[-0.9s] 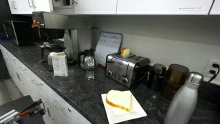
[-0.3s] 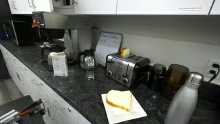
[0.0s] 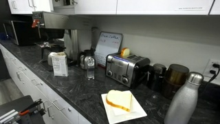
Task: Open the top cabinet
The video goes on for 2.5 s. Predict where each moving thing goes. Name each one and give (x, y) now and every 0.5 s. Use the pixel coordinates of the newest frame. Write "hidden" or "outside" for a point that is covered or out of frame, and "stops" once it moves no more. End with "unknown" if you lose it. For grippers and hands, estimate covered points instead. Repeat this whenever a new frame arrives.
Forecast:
white cabinet door: (48, 6) (44, 5) (40, 5) stops

